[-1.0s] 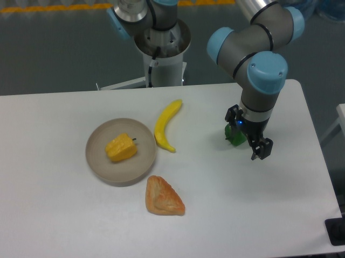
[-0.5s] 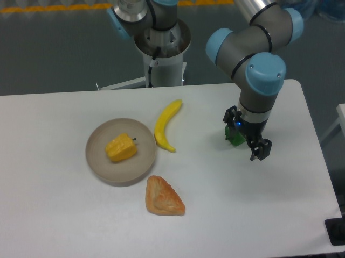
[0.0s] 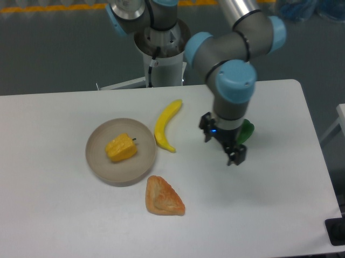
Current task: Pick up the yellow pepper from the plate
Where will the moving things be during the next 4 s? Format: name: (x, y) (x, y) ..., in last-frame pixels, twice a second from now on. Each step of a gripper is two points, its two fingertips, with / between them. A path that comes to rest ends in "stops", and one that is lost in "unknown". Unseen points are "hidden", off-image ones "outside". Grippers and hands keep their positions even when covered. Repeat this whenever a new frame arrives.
yellow bell pepper: (121, 148) (121, 148) (121, 148) (121, 148) (121, 149) (132, 152) (169, 147) (211, 135) (233, 131)
gripper: (232, 162)/(211, 141) (171, 158)/(155, 136) (134, 153)/(118, 132) (130, 153)/(114, 133) (123, 150)/(119, 144) (134, 152)/(129, 146) (175, 148)/(168, 143) (219, 137)/(212, 131) (238, 133)/(232, 127)

